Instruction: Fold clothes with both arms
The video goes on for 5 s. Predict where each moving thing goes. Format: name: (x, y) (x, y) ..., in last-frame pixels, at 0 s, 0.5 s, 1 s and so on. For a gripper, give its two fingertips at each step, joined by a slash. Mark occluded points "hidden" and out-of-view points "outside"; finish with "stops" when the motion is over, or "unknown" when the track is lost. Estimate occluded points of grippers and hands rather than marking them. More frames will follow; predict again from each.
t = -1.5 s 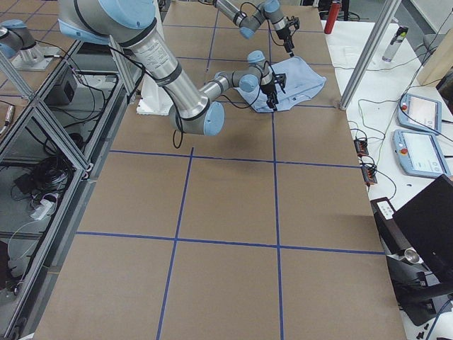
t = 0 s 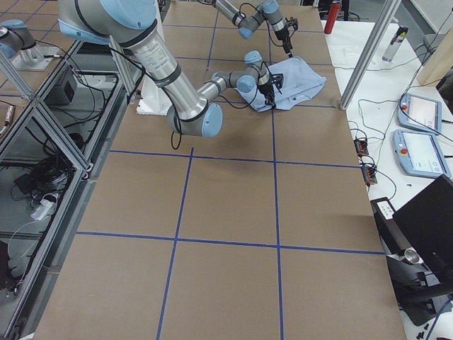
light blue shirt: (283, 86) (278, 92) (267, 99) (255, 106) (248, 110) stops
robot's right gripper: (274, 108)/(274, 108) (264, 113)/(264, 113) (233, 121)/(233, 121) (218, 124)/(218, 124) (216, 116)/(215, 123) (204, 110)/(207, 122) (198, 116)/(201, 122) (197, 115)/(200, 120) (199, 115)/(201, 119) (202, 116)/(203, 118) (204, 114)/(204, 114)

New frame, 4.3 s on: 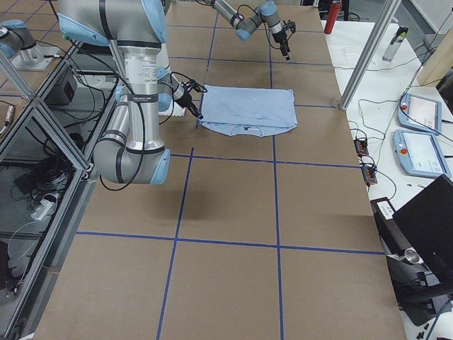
robot's right gripper: (201, 116)/(202, 119) (203, 116)/(203, 117) (206, 113)/(206, 113) (204, 123)/(204, 123) (196, 126)/(196, 126) (194, 124)/(194, 127) (201, 116)/(202, 126) (203, 121)/(206, 131) (207, 125)/(211, 134) (214, 132)/(218, 141) (222, 137)/(226, 147)

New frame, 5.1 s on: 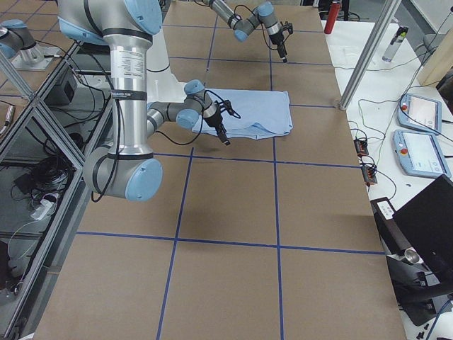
robot's left gripper: (285, 56)/(285, 63) (263, 62)/(264, 65) (231, 68)/(233, 70) (212, 79)/(215, 80) (202, 86)/(205, 87) (202, 90)/(204, 91) stops
robot's right gripper: (225, 134)/(228, 145) (232, 117)/(232, 133) (233, 116)/(230, 133) stops

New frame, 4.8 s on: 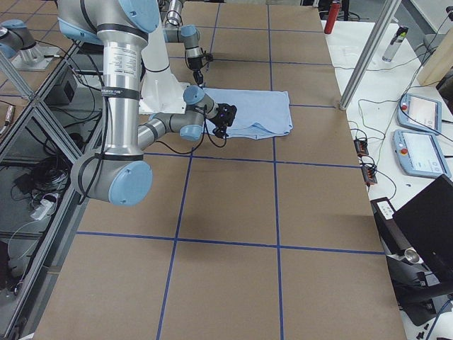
light blue shirt: (243, 113) (243, 113) (243, 113) (243, 113) (243, 113) (243, 113) (244, 113) (245, 112) (238, 107) (227, 99) (225, 99)
robot's left gripper: (201, 91)/(201, 92) (201, 91)/(201, 91) (201, 91)/(201, 91) (202, 91)/(202, 91) (202, 91)/(202, 91) (201, 91)/(201, 92) (201, 92)/(201, 92) (203, 89)/(203, 89) (203, 76)/(203, 76) (196, 48)/(196, 48) (200, 51)/(200, 51)
robot's right gripper: (233, 119)/(228, 136) (230, 116)/(223, 131) (217, 110)/(209, 122) (206, 113)/(197, 123) (202, 118)/(192, 127) (202, 120)/(195, 127) (205, 117)/(199, 123) (208, 114)/(207, 115) (209, 101)/(209, 102) (197, 79)/(197, 80) (196, 80)/(195, 81)

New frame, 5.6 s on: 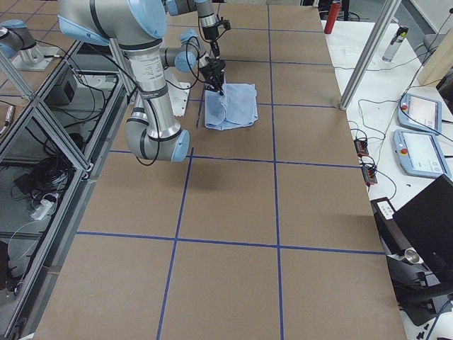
light blue shirt: (229, 103) (231, 104) (232, 105) (233, 106) (234, 106) (235, 106) (236, 106) (237, 107) (239, 108) (241, 109) (247, 111)
robot's left gripper: (219, 64)/(219, 64) (234, 70)/(234, 70) (248, 78)/(248, 78) (250, 83)/(250, 83) (250, 83)/(250, 83) (250, 83)/(250, 83) (249, 82)/(250, 84) (247, 75)/(248, 81) stops
robot's right gripper: (223, 95)/(223, 95) (236, 104)/(235, 105) (239, 108)/(238, 108) (241, 108)/(241, 109) (244, 108)/(244, 109) (246, 108)/(246, 108) (251, 107)/(247, 112) (249, 98)/(245, 109) (240, 104)/(238, 114) (256, 115)/(253, 124) (276, 115)/(275, 125)

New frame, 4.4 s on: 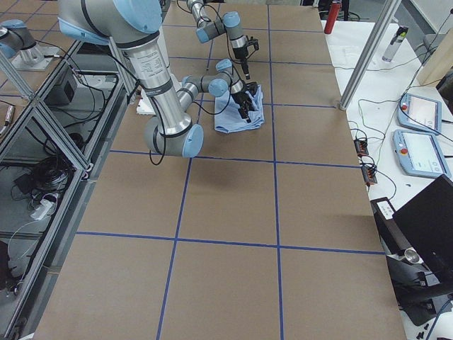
robot's left gripper: (247, 73)/(248, 80) (247, 74)/(248, 80) (247, 78)/(248, 86) (251, 88)/(253, 96) (254, 93)/(256, 102) (266, 90)/(268, 99) (278, 84)/(281, 92) (274, 69)/(275, 77) (268, 35)/(266, 43) outside/(269, 9) outside
robot's right gripper: (251, 113)/(249, 122) (275, 117)/(273, 126) (278, 108)/(277, 120) (278, 108)/(277, 120) (279, 109)/(277, 121) (279, 109)/(278, 121) (278, 109)/(278, 121) (282, 112)/(283, 124) (285, 123)/(291, 136) (284, 150)/(290, 169) (258, 187)/(260, 209)

